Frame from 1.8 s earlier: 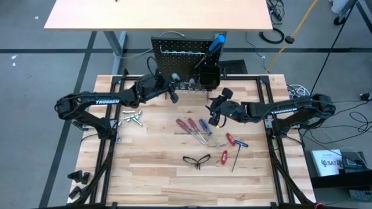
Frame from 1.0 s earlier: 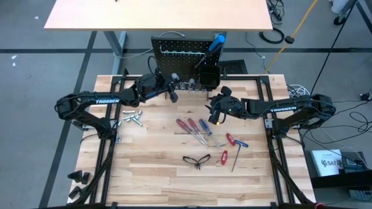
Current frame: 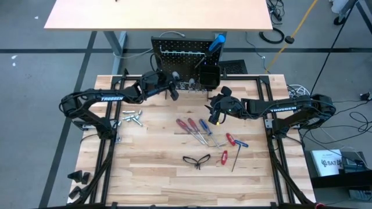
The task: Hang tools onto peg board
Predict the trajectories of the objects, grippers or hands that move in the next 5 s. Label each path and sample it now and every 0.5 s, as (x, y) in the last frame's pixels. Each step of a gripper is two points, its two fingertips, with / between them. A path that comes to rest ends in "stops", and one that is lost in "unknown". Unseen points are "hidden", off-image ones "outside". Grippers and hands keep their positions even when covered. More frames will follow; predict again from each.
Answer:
robot's left gripper: (180, 76)/(182, 79) (180, 78)/(182, 81) (183, 83)/(185, 86) (181, 79)/(186, 86) (177, 84)/(181, 93) (179, 106)/(180, 115) (181, 110)/(182, 120) (171, 103)/(173, 112) (170, 104)/(172, 113) (171, 108)/(172, 117) (171, 112)/(172, 122)
robot's right gripper: (205, 105)/(208, 99) (205, 105)/(208, 99) (205, 105)/(208, 99) (205, 105)/(208, 99) (206, 106)/(209, 100) (204, 111)/(207, 106) (197, 120)/(200, 115) (197, 130)/(200, 125) (195, 136)/(199, 131) (194, 143)/(197, 137) (195, 140)/(199, 135)

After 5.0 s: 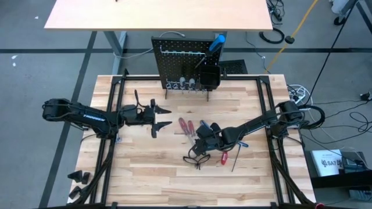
small red-handled screwdriver: (194, 133) (193, 132) (193, 131) (194, 130) (195, 129) (194, 126) (184, 127) (176, 127) (172, 129) stops
large red-handled screwdriver: (187, 131) (186, 131) (186, 131) (182, 135) (176, 141) (172, 146) stops
robot's left gripper: (171, 112)/(172, 122) (172, 114)/(172, 124) (172, 114)/(172, 124) (172, 114)/(172, 124) (172, 114)/(172, 124) (172, 114)/(172, 124) (172, 117)/(172, 127) (172, 120)/(170, 131) (174, 124)/(171, 135) (174, 129)/(173, 133) (175, 130)/(174, 133)
robot's right gripper: (195, 140)/(199, 135) (194, 139)/(198, 135) (193, 139)/(197, 135) (201, 139)/(205, 135) (199, 138)/(200, 137) (199, 130)/(199, 130) (190, 131)/(190, 131) (180, 131)/(180, 131) (178, 131)/(178, 131) (177, 133)/(177, 133) (178, 133)/(179, 129)

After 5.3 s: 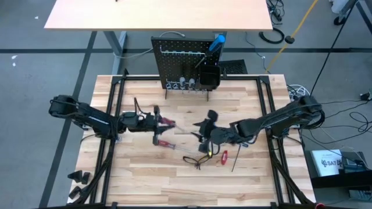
small red-handled screwdriver: (173, 125) (169, 89) (171, 82) (172, 81) (173, 82) (174, 84) stops
robot's left gripper: (175, 122)/(175, 125) (170, 85)/(172, 87) (171, 77)/(173, 80) (173, 79)/(175, 81) (174, 80)/(176, 82) (176, 81)/(178, 84) (175, 80)/(180, 86) (166, 83)/(170, 89) (173, 107)/(171, 115) (173, 112)/(172, 120) (173, 116)/(172, 124)
robot's right gripper: (192, 132)/(194, 125) (201, 127)/(204, 121) (200, 120)/(202, 114) (198, 116)/(200, 110) (198, 116)/(200, 110) (198, 116)/(200, 110) (198, 117)/(200, 111) (197, 119)/(199, 113) (192, 138)/(192, 132) (184, 149)/(184, 143) (181, 149)/(182, 143)

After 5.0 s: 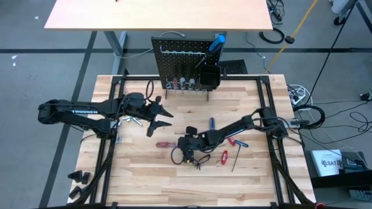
large red-handled screwdriver: (172, 145) (174, 140) (185, 126) (188, 121) (188, 121) (187, 123) (187, 123) (187, 123) (181, 112) (171, 93) (164, 77)
robot's left gripper: (173, 117)/(172, 125) (173, 117)/(172, 125) (171, 115)/(170, 124) (171, 114)/(169, 122) (178, 116)/(176, 124) (188, 121)/(186, 129) (189, 121)/(188, 126) (190, 121)/(189, 126) (190, 113)/(190, 117) (170, 84)/(172, 88) (165, 74)/(168, 77)
robot's right gripper: (181, 149)/(182, 143) (184, 143)/(184, 143) (194, 127)/(194, 127) (194, 125)/(195, 125) (192, 127)/(192, 126) (191, 128)/(192, 128) (192, 128)/(192, 128) (192, 130)/(192, 125) (202, 129)/(203, 122) (200, 124)/(203, 118) (197, 116)/(200, 111)

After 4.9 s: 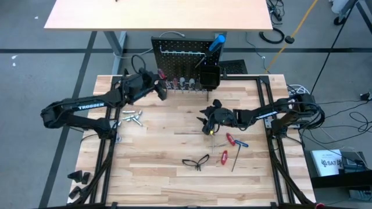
large red-handled screwdriver: (163, 78) (165, 77) (168, 79) (169, 82) (168, 85) stops
robot's left gripper: (164, 74)/(167, 77) (165, 73)/(168, 76) (169, 77)/(171, 80) (169, 80)/(172, 83) (167, 80)/(174, 87) (159, 85)/(165, 93) (153, 90)/(159, 99) (159, 100)/(161, 110) (166, 97)/(169, 105) (177, 96)/(177, 98) (176, 91)/(176, 91)
robot's right gripper: (197, 117)/(199, 112) (199, 115)/(201, 110) (199, 115)/(202, 110) (199, 115)/(202, 110) (198, 115)/(201, 109) (195, 114)/(197, 108) (195, 112)/(197, 106) (194, 111)/(196, 105) (192, 110)/(195, 104) (193, 110)/(195, 104) (191, 113)/(193, 108)

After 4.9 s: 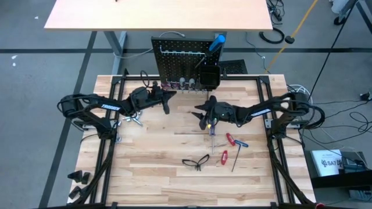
blue-handled screwdriver: (212, 132) (212, 132) (212, 132) (212, 132) (211, 132) (207, 132) (203, 132) (196, 132) (182, 130) (169, 129) (169, 123)
robot's left gripper: (176, 92)/(176, 92) (172, 82)/(172, 82) (170, 90)/(170, 90) (166, 115)/(166, 116) (168, 117)/(168, 118) (169, 111)/(168, 119) (169, 110)/(168, 119) (169, 111)/(168, 119) (163, 116)/(160, 125) (166, 123)/(163, 132) (171, 119)/(168, 128)
robot's right gripper: (192, 112)/(194, 107) (190, 111)/(192, 106) (191, 117)/(193, 112) (191, 116)/(193, 110) (211, 128)/(215, 124) (212, 139)/(217, 136) (213, 143)/(216, 140) (192, 138)/(193, 137) (176, 146)/(176, 145) (169, 130)/(169, 130) (169, 124)/(169, 123)

